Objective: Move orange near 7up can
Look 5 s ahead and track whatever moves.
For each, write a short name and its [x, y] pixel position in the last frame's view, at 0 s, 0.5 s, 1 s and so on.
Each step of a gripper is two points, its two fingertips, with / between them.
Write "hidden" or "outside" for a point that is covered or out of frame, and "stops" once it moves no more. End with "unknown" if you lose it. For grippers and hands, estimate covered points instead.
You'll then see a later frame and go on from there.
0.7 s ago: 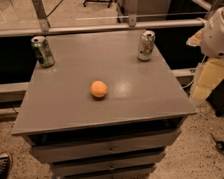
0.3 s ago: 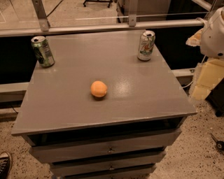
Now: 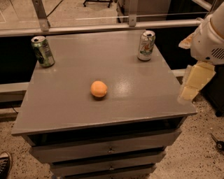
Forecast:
orange: [99, 89] [99, 89] [99, 89] [99, 89] [99, 89] [103, 86] [113, 80] [123, 75] [126, 74] [145, 61] [157, 56]
robot gripper with yellow fingers: [183, 101]/[180, 45] [153, 99]/[156, 50] [127, 100]/[135, 56] [105, 104]/[116, 64] [91, 106]/[100, 76] [95, 96]/[100, 79] [105, 88]/[110, 74] [115, 82]/[120, 69] [118, 81]/[123, 67] [136, 67]/[142, 55] [147, 60]/[154, 49]

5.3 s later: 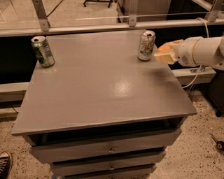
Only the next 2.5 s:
orange: [165, 52] [161, 54] [157, 56] [157, 56] stops
robot gripper with yellow fingers: [155, 56]/[162, 46] [152, 57]/[159, 48] [149, 59]/[155, 50] [145, 64]/[160, 47] [140, 69]/[165, 44] [143, 70]/[166, 42]

